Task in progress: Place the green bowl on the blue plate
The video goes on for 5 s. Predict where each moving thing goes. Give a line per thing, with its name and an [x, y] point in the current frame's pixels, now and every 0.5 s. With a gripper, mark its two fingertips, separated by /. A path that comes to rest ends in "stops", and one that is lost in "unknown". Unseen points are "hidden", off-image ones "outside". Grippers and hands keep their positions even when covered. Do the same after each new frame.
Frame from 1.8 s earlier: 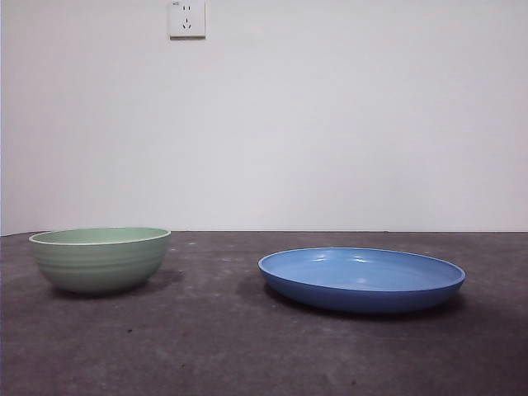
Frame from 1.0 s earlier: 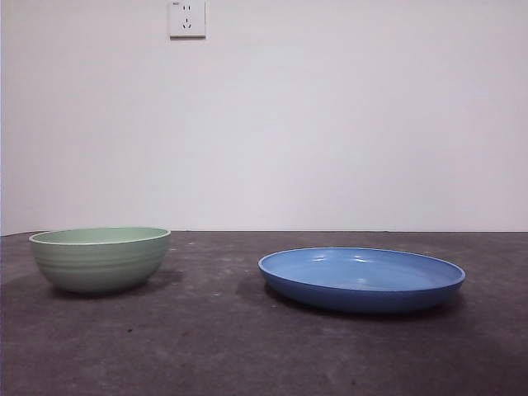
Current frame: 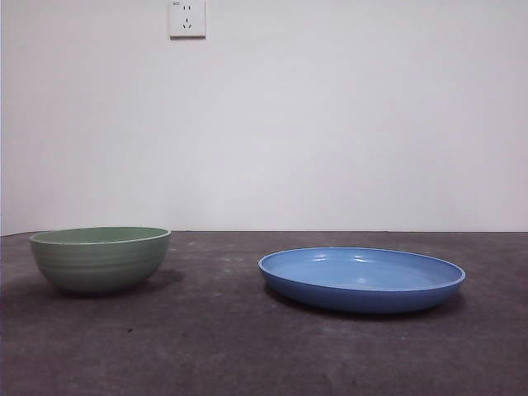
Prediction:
green bowl: [100, 260] [100, 260] [100, 260] [100, 260] [100, 260] [100, 260] [100, 260] [100, 260] [97, 260] [142, 194] [242, 178]
left gripper: outside outside outside outside [0, 112]/[73, 95] [0, 200]/[78, 192] [2, 253]/[88, 245] [18, 268]/[65, 260] [30, 260]/[50, 257] [82, 185]/[96, 184] [185, 168]/[197, 166]

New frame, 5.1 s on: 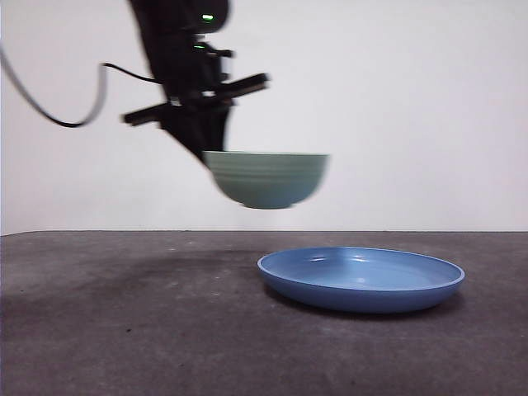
green bowl: [266, 178] [338, 210] [347, 255] [352, 256] stops
left gripper: [209, 169]/[220, 167] [276, 202]/[286, 201] [282, 245]/[295, 242] [268, 246]/[333, 235] [217, 119]/[293, 90] outside outside outside outside outside outside
right gripper: outside outside outside outside outside outside outside outside outside [438, 158]/[520, 194] [438, 238]/[488, 258]

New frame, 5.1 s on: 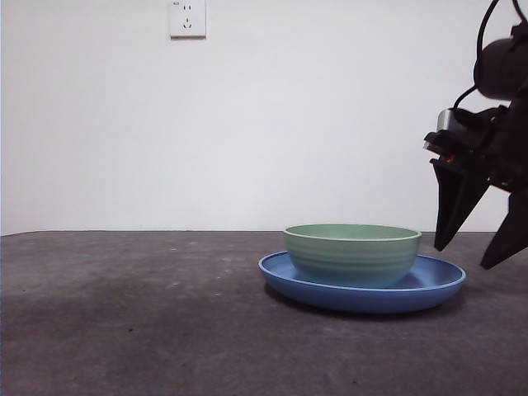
green bowl: [352, 257] [352, 257] [356, 255] [339, 243] [279, 227] [225, 231] [224, 266] stops
blue plate: [361, 280] [361, 280] [365, 281] [351, 269] [290, 252] [231, 259] [230, 293] stops
right gripper: [438, 250]/[483, 267] [441, 284]/[466, 294] [447, 278]/[458, 281] [430, 255]/[442, 255] [376, 240]/[386, 241] [326, 250]/[337, 251] [325, 286]/[335, 288] [320, 176]/[396, 218] [441, 0]/[501, 55] outside outside

